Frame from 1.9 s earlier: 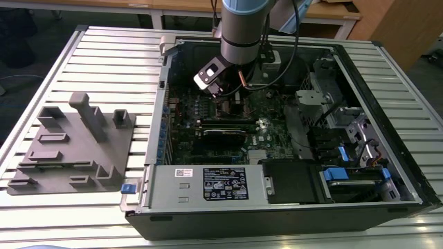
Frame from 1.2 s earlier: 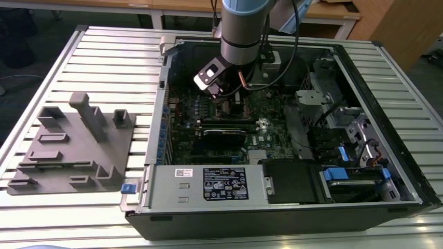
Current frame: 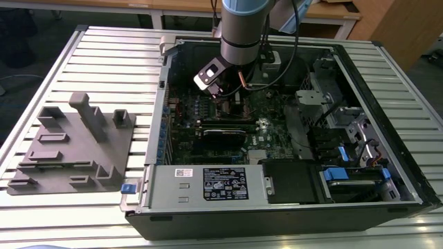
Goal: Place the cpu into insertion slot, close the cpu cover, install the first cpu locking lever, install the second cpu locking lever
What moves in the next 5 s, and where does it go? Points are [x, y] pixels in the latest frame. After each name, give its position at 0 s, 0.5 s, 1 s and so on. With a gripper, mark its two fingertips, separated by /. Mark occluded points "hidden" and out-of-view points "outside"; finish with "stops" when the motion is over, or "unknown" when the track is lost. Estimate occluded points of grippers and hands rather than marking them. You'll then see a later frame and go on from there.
gripper: [233, 117]/[231, 104] [233, 117]/[231, 104] [233, 118]/[231, 103] [233, 117]/[231, 103] [233, 116]/[232, 101] [233, 114]/[232, 99] [234, 112]/[232, 97] [234, 111]/[232, 96] [234, 111]/[232, 96] [233, 109]/[233, 100] [233, 106]/[233, 103]

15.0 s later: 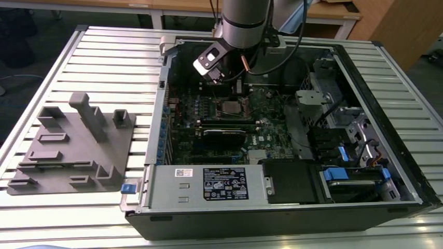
gripper: [234, 100]/[234, 100] [234, 100]/[234, 100] [234, 100]/[234, 100] [234, 98]/[234, 98] [235, 96]/[235, 96] [235, 94]/[235, 94] [235, 92]/[235, 92] [236, 91]/[236, 91] [236, 91]/[236, 91] [237, 91]/[237, 91] [239, 91]/[239, 91]

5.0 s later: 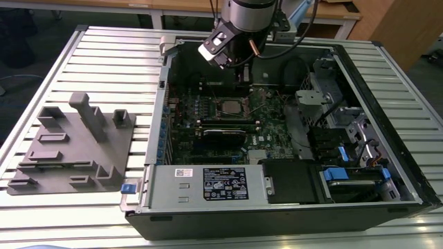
gripper: [239, 91]/[239, 91] [240, 91]/[240, 91] [240, 91]/[240, 91] [240, 90]/[240, 89] [240, 89]/[240, 89] [241, 89]/[241, 89] [243, 89]/[243, 89] [246, 89]/[246, 89] [249, 89]/[249, 89] [252, 90]/[252, 89] [255, 90]/[255, 89]

